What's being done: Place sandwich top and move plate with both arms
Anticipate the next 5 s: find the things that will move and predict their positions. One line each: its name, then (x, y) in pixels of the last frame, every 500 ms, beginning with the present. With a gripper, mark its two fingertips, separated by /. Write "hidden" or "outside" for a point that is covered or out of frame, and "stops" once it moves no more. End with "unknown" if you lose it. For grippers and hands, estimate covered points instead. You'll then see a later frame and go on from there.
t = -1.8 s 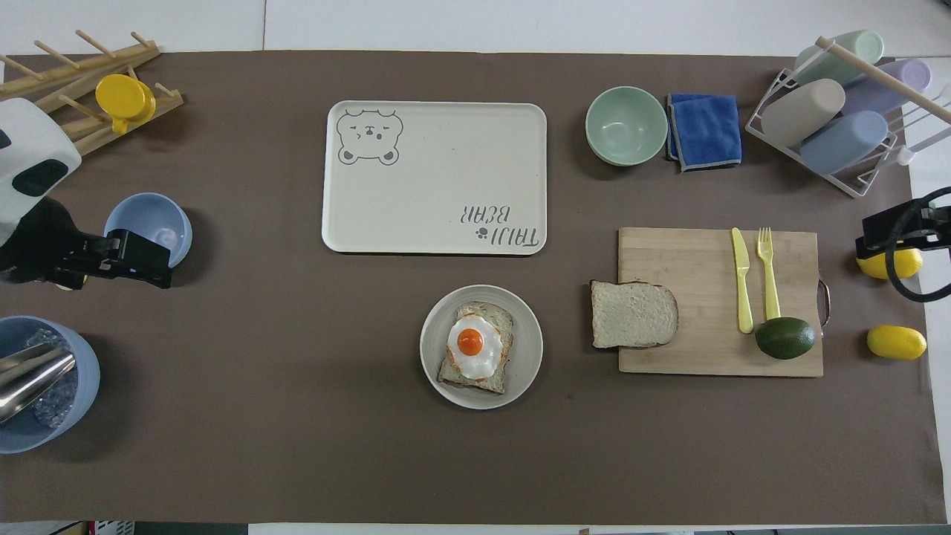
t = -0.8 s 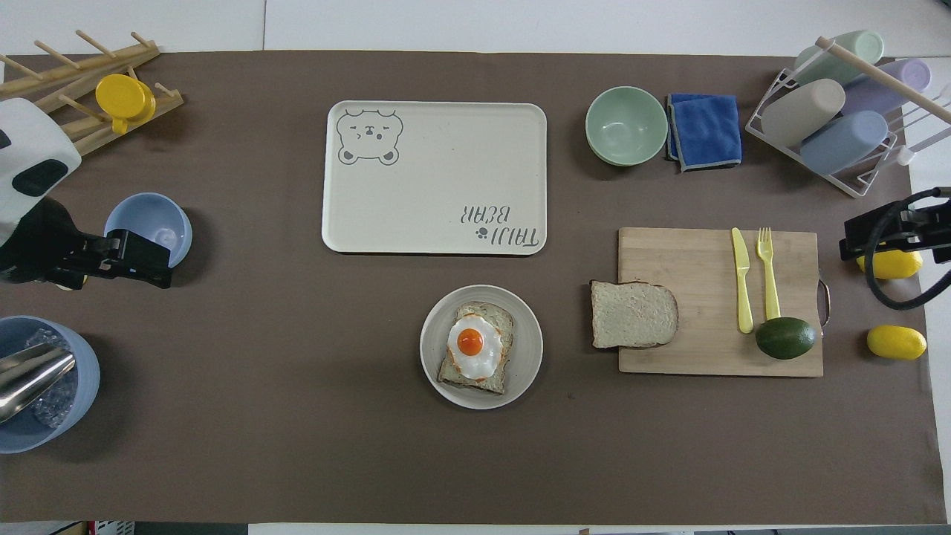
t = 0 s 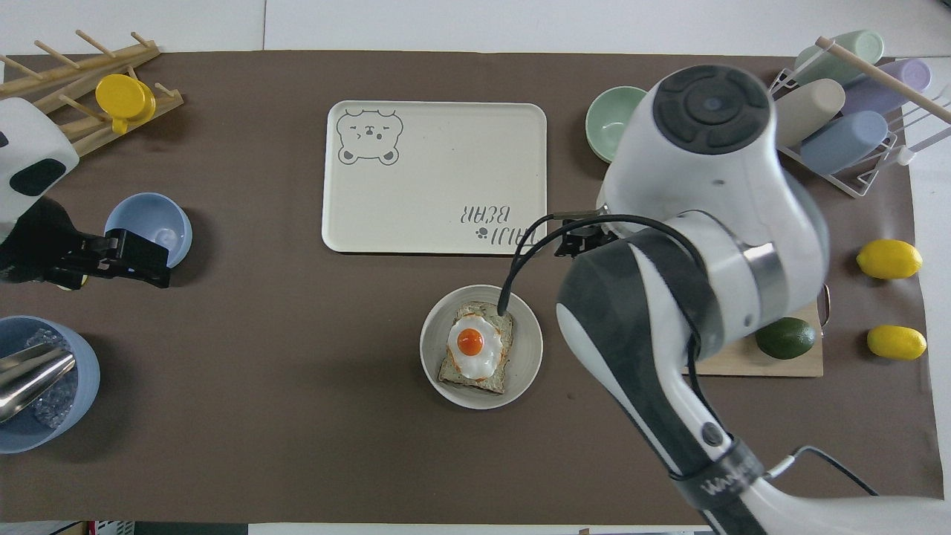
plain bread slice: hidden (635, 315) (635, 315) (635, 315) (635, 315) (635, 315) (636, 313) (639, 312) (545, 320) (488, 329) (489, 336)
robot's right gripper: (644, 255)/(576, 254) (579, 303)/(523, 297) (596, 301)/(541, 300) (616, 319)/(571, 321) (628, 328)/(585, 332) (633, 335)/(589, 339) (634, 342)/(595, 346) (609, 328)/(601, 329) (518, 345)/(511, 347) (473, 375)/(467, 376) (478, 363)/(448, 367)

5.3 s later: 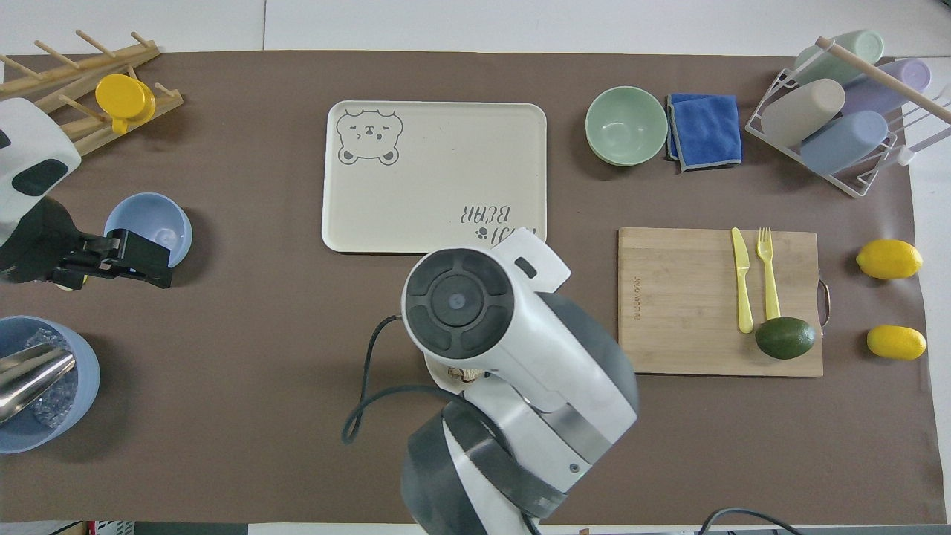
robot's left gripper: (162, 276)/(78, 279) (158, 276)/(74, 279) (223, 283)/(146, 283) (334, 305)/(270, 302) (402, 319)/(344, 320) (411, 322)/(356, 323) (432, 329)/(385, 331) (435, 336)/(398, 338) (438, 340)/(410, 341) (437, 346)/(420, 347) (431, 345)/(428, 346)
robot's right gripper: (523, 321)/(457, 320) (761, 265)/(680, 255) (861, 273)/(776, 260) (927, 267)/(843, 260) (918, 267)/(834, 261) (905, 266)/(820, 262) (913, 266)/(828, 261) (923, 265)/(839, 260) outside/(870, 251) (950, 258)/(864, 251) (947, 257)/(861, 252)

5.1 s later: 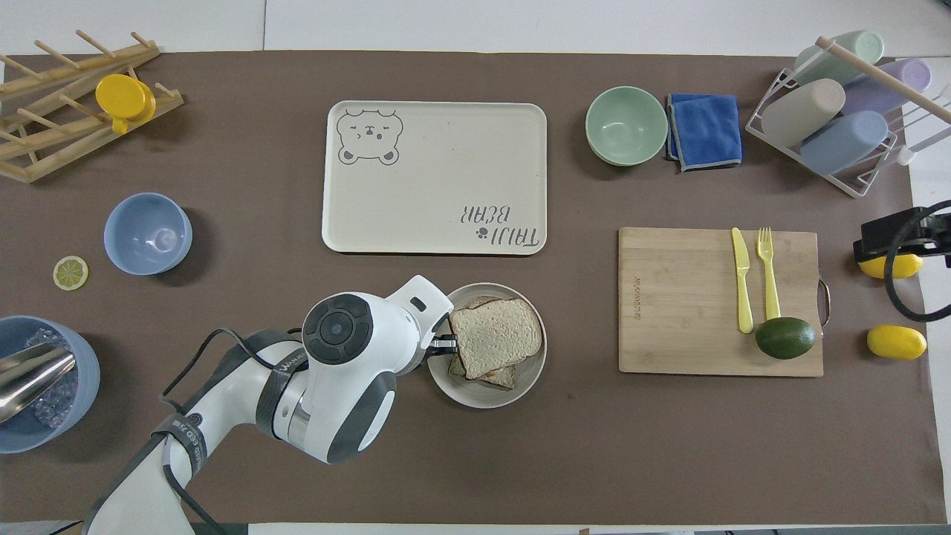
plain bread slice: (495, 337) (496, 327) (491, 286) (476, 245) (457, 194) (438, 168) stops
round white plate: (484, 345) (486, 336) (480, 299) (468, 261) (452, 211) (433, 185) stops
bread slice with fried egg: (486, 343) (486, 334) (480, 298) (468, 261) (453, 209) (436, 184) stops
robot's left gripper: (431, 345)/(428, 345) (432, 338)/(429, 339) (423, 308)/(420, 309) (404, 251)/(402, 252) (390, 210)/(387, 211) (377, 198)/(374, 199) (381, 194)/(371, 198) (350, 151)/(305, 175) (230, 151)/(169, 173) (139, 228)/(58, 246) (156, 258)/(77, 270)

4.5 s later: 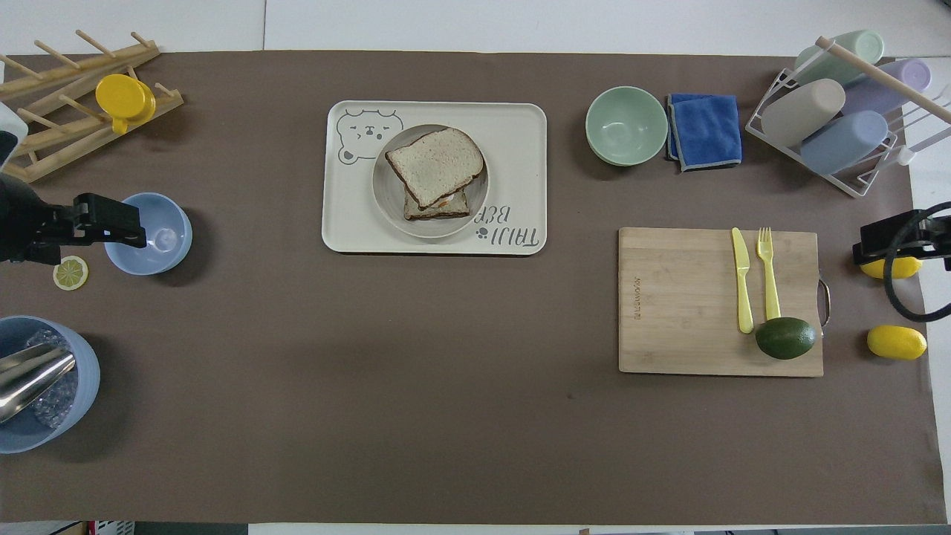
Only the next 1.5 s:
robot's left gripper: (137, 232)/(56, 250) (155, 256)/(76, 269) (134, 250)/(49, 263) (132, 251)/(47, 265)

